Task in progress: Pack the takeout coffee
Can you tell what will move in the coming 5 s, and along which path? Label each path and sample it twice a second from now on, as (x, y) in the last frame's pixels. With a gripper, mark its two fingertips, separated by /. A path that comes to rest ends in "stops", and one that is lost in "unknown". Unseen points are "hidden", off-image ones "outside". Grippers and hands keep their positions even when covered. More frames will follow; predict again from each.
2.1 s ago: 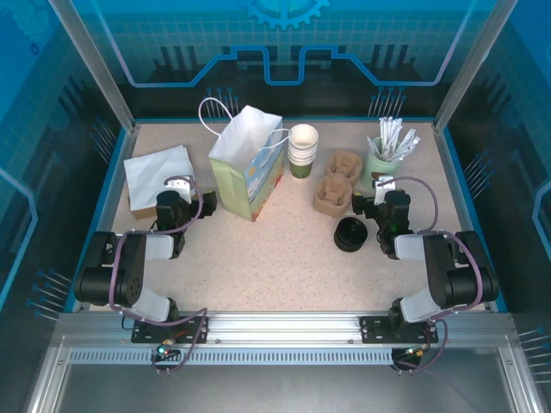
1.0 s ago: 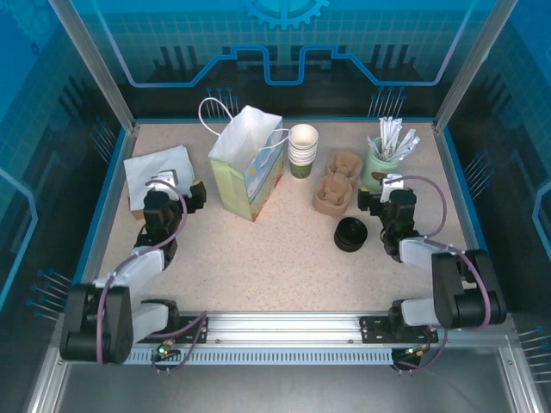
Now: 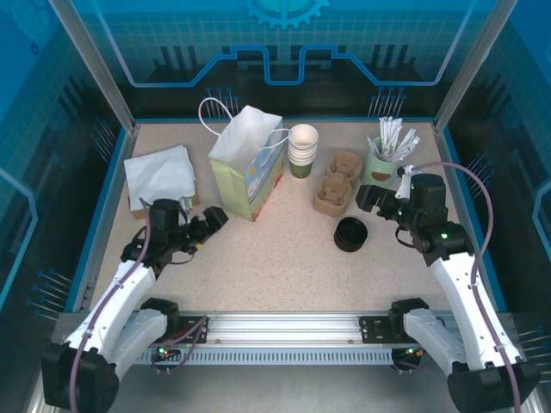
green paper cup: (302, 144) (302, 144) (302, 144) (302, 144) (302, 144) (302, 144) (302, 144) (302, 144) (303, 143) (304, 138) (305, 158)
robot's left gripper: (207, 235)/(225, 217) (251, 226)/(266, 210) (247, 217)/(262, 200) (236, 205)/(252, 188) (230, 220)/(248, 203) (228, 228)/(246, 211) stops
robot's right gripper: (362, 191)/(391, 198) (327, 160)/(348, 169) (317, 137)/(333, 145) (312, 135)/(327, 142) (313, 138)/(323, 142) (314, 138)/(319, 140) (316, 134)/(318, 135) (314, 136)/(320, 139) (316, 137)/(317, 137) (317, 134)/(317, 134) (327, 119)/(327, 119)

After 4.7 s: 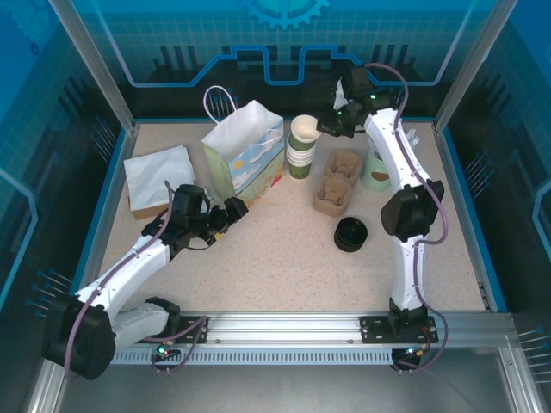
green paper cup: (304, 135) (305, 174) (306, 213) (303, 237) (298, 231) stops
black plastic lid: (351, 231) (351, 231) (351, 231) (351, 231) (351, 231) (351, 231) (351, 231) (351, 231) (351, 231) (353, 230) (351, 216)
robot's left gripper: (227, 228)/(246, 211) (234, 229)/(252, 212) (242, 237)/(259, 221) (244, 239)/(262, 223) (245, 236)/(264, 220) (246, 228)/(267, 216) (236, 217)/(258, 206) (235, 219)/(257, 208) (235, 219)/(257, 208) (235, 220)/(257, 209) (245, 204)/(266, 201)
robot's right gripper: (319, 130)/(320, 130) (336, 129)/(337, 129) (330, 213)/(332, 213) (317, 228)/(318, 228) (310, 222)/(314, 222) (318, 217)/(330, 216) (334, 227)/(350, 229) (333, 230)/(344, 231) (336, 233)/(341, 234) (338, 231)/(340, 231) (340, 215)/(342, 216)

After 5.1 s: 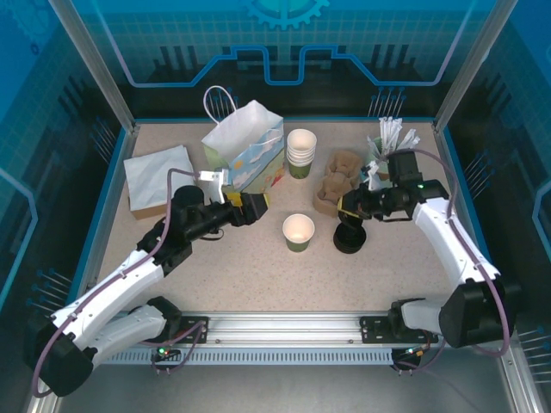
black plastic lid: (350, 213) (335, 192) (321, 186) (314, 187) (313, 187) (312, 188) (308, 197) (305, 209) (301, 216) (298, 222) (297, 227)
robot's left gripper: (248, 195)/(268, 197) (275, 170)/(289, 200) (301, 167)/(309, 203) (309, 171)/(314, 204) (311, 174)/(314, 202) (310, 177)/(313, 202) (307, 185)/(309, 209) (302, 199)/(303, 223) (299, 210)/(297, 232) (293, 215)/(289, 236) (294, 215)/(290, 235)
robot's right gripper: (339, 207)/(341, 208) (331, 178)/(332, 180) (314, 182)/(315, 183) (308, 183)/(309, 184) (307, 182)/(308, 183) (307, 183)/(308, 185) (307, 189)/(312, 195) (321, 193)/(335, 201) (348, 214)/(367, 222) (348, 224)/(367, 233) (350, 225)/(369, 233)

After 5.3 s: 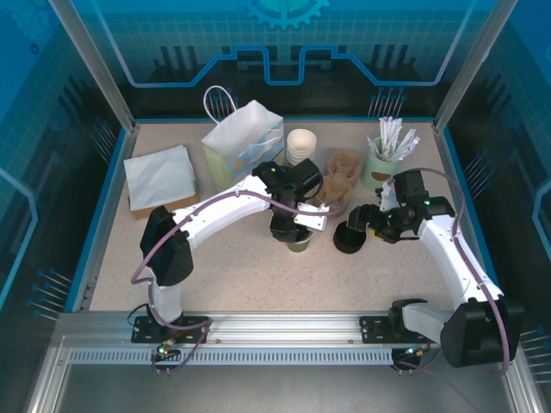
robot's left gripper: (295, 217)/(290, 237) (296, 215)/(291, 237) (297, 215)/(291, 240) (299, 212)/(293, 239) (300, 212)/(294, 239) (303, 212)/(297, 240) (288, 197)/(293, 231) (256, 217)/(273, 220) (274, 227)/(287, 222) (279, 227)/(291, 222) (285, 225)/(296, 221)
robot's right gripper: (350, 224)/(369, 233) (350, 225)/(368, 233) (349, 225)/(368, 234) (349, 225)/(368, 233) (349, 225)/(367, 233) (348, 225)/(368, 233) (344, 223)/(364, 230) (320, 217)/(339, 222) (314, 217)/(333, 222) stops

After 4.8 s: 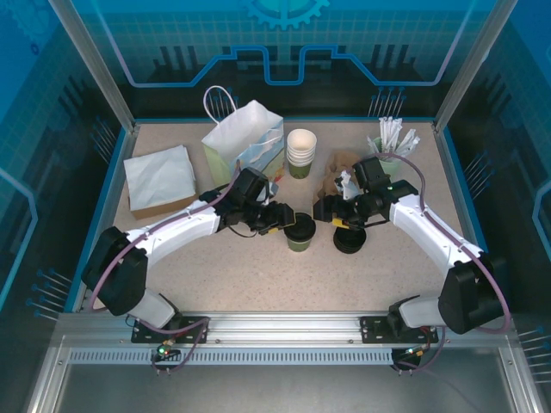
robot's left gripper: (282, 227)/(293, 222) (282, 226)/(295, 221) (281, 227)/(294, 222) (281, 229)/(293, 225) (281, 229)/(292, 226) (281, 231)/(291, 228) (281, 232)/(290, 229) (282, 231)/(291, 228) (276, 232)/(291, 227) (263, 227)/(286, 219) (247, 223)/(269, 213)
robot's right gripper: (314, 217)/(332, 223) (314, 218)/(332, 223) (310, 223)/(326, 226) (311, 225)/(326, 228) (310, 224)/(324, 227) (310, 225)/(323, 227) (310, 225)/(322, 228) (309, 226)/(319, 228) (308, 224)/(319, 225) (303, 221)/(324, 225) (294, 223)/(313, 230)

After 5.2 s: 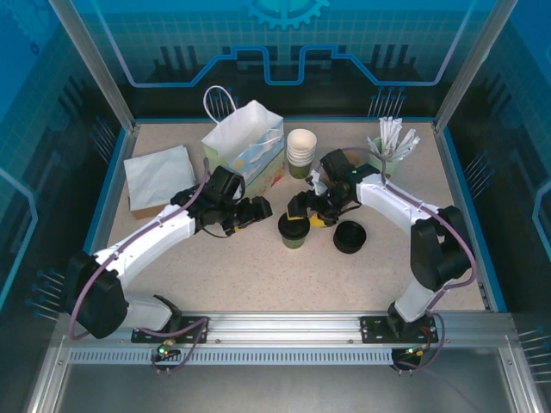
robot's left gripper: (246, 224)/(268, 214) (245, 224)/(266, 213) (259, 226)/(277, 216) (262, 227)/(276, 219) (263, 227)/(276, 219) (263, 227)/(276, 220) (261, 222)/(281, 210) (234, 211)/(257, 198) (216, 223)/(241, 210) stops
robot's right gripper: (289, 218)/(308, 224) (278, 210)/(296, 216) (299, 214)/(311, 217) (300, 224)/(308, 226) (299, 226)/(306, 228) (300, 227)/(306, 229) (297, 217)/(318, 218) (284, 223)/(312, 214) (272, 232)/(298, 216) (273, 236)/(298, 219) (272, 239)/(297, 222)

